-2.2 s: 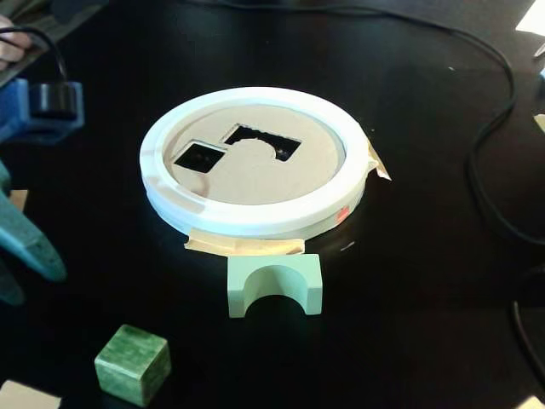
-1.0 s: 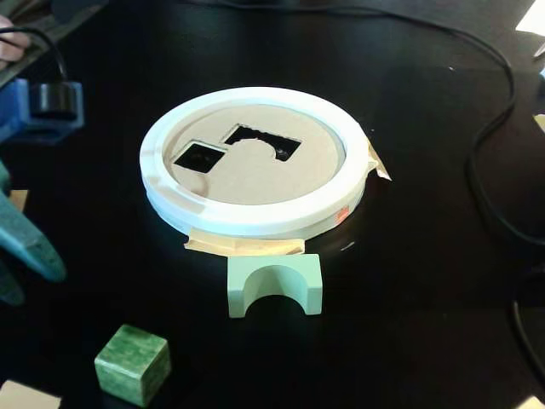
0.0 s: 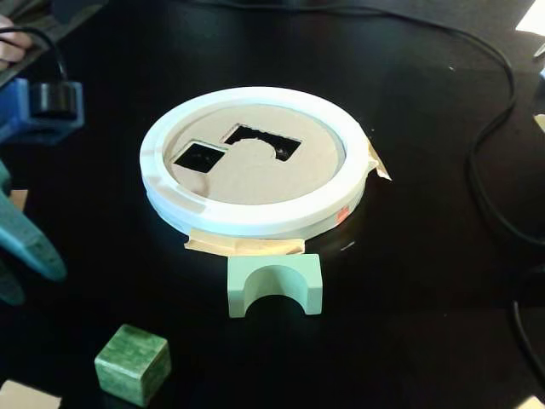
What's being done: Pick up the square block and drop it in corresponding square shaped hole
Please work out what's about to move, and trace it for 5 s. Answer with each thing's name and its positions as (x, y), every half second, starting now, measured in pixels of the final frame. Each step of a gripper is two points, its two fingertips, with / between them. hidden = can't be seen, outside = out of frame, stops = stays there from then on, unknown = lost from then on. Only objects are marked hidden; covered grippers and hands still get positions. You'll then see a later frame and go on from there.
green marbled cube: (133, 365) (133, 365) (133, 365) (133, 365) (133, 365) (124, 361) (104, 341) (88, 304) (104, 193) (147, 126) (184, 124)
gripper: (8, 286)/(72, 283) (9, 235)/(51, 184) (36, 225)/(131, 226) (73, 285)/(215, 356) (82, 311)/(221, 394) (82, 322)/(211, 405) (86, 335)/(141, 370) (87, 318)/(143, 350) (80, 175)/(134, 194) (144, 92)/(195, 98) (169, 119)/(217, 129)

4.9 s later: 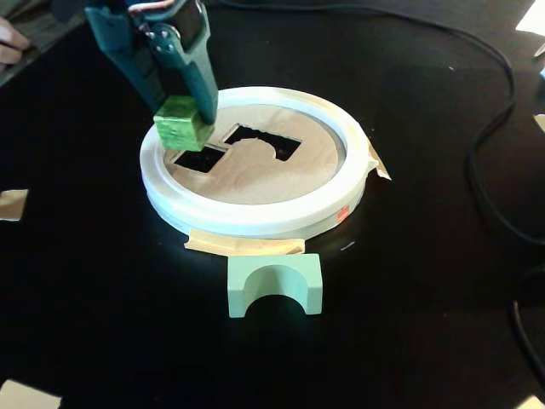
green marbled cube: (184, 124) (185, 127) (191, 140) (197, 151) (198, 152) (197, 152) (199, 152) stops
gripper: (168, 120)/(217, 130) (169, 124)/(216, 133) (180, 122)/(227, 130) (176, 118)/(289, 140) (147, 107)/(272, 137) (172, 110)/(303, 133) (180, 140)/(307, 168) (175, 142)/(302, 171) (127, 99)/(262, 139) (32, 156)/(163, 152) (26, 233)/(117, 196)

